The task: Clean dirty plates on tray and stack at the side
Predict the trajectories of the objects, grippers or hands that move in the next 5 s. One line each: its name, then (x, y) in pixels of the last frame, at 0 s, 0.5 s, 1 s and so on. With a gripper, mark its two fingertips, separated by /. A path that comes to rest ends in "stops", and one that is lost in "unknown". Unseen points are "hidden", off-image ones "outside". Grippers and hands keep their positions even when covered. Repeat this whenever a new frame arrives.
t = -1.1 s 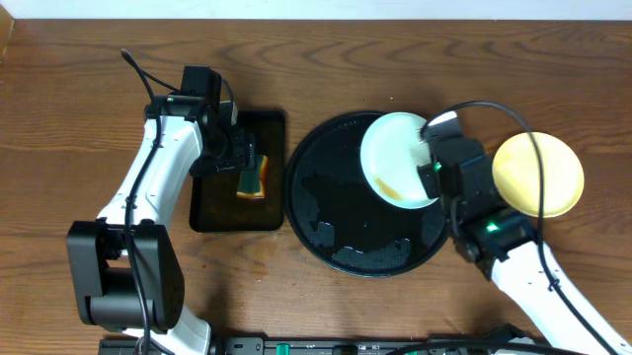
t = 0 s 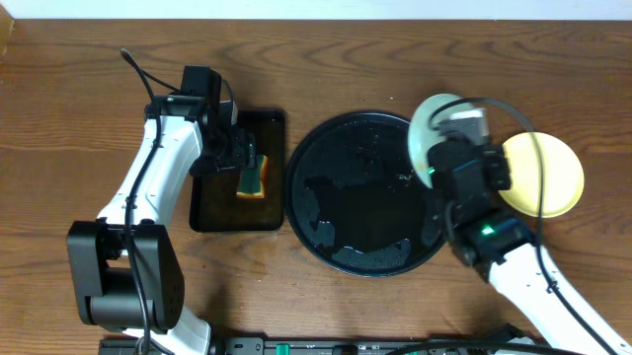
pale green plate: (446, 143) (541, 152) (539, 175) stops
robot's left gripper: (227, 152)/(262, 149) (227, 152)/(262, 149) (227, 152)/(262, 149) (227, 150)/(262, 147) (212, 175)/(251, 171) (188, 187)/(233, 187) (179, 193)/(226, 195) stops
robot's right gripper: (492, 137)/(492, 137) (587, 165)/(587, 165) (578, 173)/(595, 186) (491, 149)/(525, 160) (463, 192)/(511, 202) (494, 207)/(552, 215) (492, 229)/(550, 238) (492, 241)/(550, 250) (496, 207)/(557, 210) (482, 193)/(542, 193) (464, 204)/(519, 201)

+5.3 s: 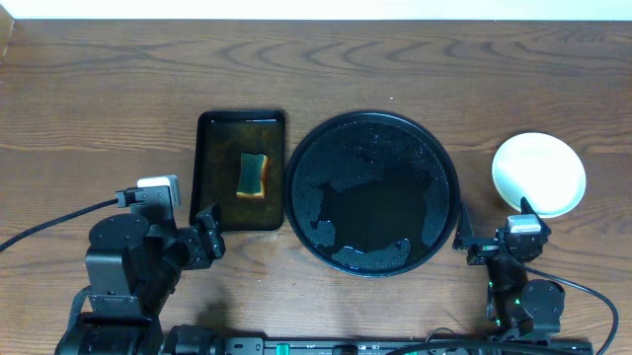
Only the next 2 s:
robot's left gripper: (179, 194)/(226, 195) (178, 194)/(226, 196) (184, 212)/(228, 214) (186, 188)/(230, 193) (189, 193)/(232, 197)

